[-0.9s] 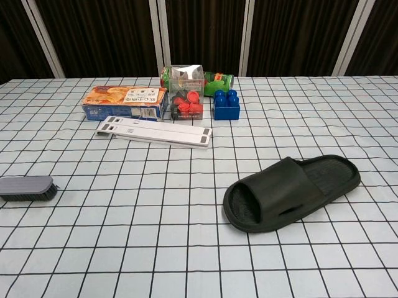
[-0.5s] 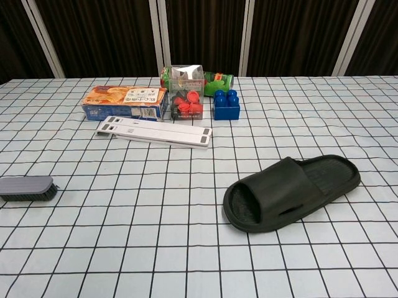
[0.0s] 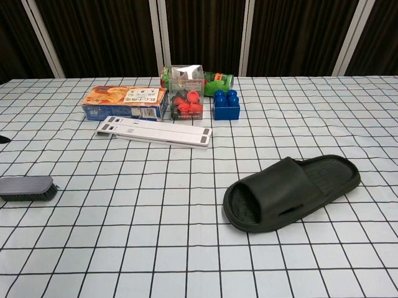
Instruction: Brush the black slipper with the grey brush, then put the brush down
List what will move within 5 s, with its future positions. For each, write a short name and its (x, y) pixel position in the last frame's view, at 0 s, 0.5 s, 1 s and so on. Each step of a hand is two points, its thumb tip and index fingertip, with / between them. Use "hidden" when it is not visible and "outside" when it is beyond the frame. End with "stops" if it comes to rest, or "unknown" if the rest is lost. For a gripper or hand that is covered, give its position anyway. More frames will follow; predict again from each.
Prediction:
grey brush: (26, 188) (26, 188) (26, 188) (25, 191) (26, 191) (30, 183) (45, 166) (104, 141) (149, 139) (194, 161) (229, 169)
left robot hand: (0, 189)/(11, 141) (0, 196)/(24, 148) (4, 199)/(32, 158) (7, 201)/(37, 165) (11, 200)/(36, 173) (20, 192)/(39, 171) (49, 173)/(64, 153) (114, 142)/(127, 127) (159, 139)/(171, 126) (207, 160)/(216, 149) (245, 168)/(250, 158)
right robot hand: outside outside outside outside outside outside outside (369, 187)/(320, 162) (338, 196)/(295, 178) (333, 200)/(290, 180) (331, 205)/(288, 184)

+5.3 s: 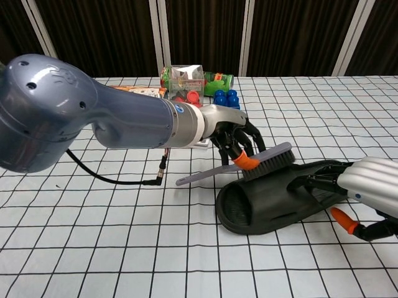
grey brush: (243, 165) (238, 171) (221, 176) (237, 167) (244, 164) (226, 172) (209, 169) (194, 154) (144, 155) (93, 170) (68, 184)
left robot hand: (259, 163)/(264, 153) (256, 169)/(261, 161) (241, 174)/(246, 166) (256, 164)/(260, 155) (263, 162)/(266, 153) (245, 170)/(249, 161) (227, 167)/(232, 158) (212, 152)/(219, 143) (161, 155)/(173, 145) (106, 175)/(124, 163) (77, 197)/(106, 167)
right robot hand: (331, 210)/(287, 188) (333, 212)/(289, 190) (334, 214)/(289, 192) (337, 218)/(292, 195) (339, 221)/(293, 198) (338, 223)/(292, 200) (337, 226)/(288, 197) (356, 207)/(306, 158) (382, 172)/(337, 111) outside outside

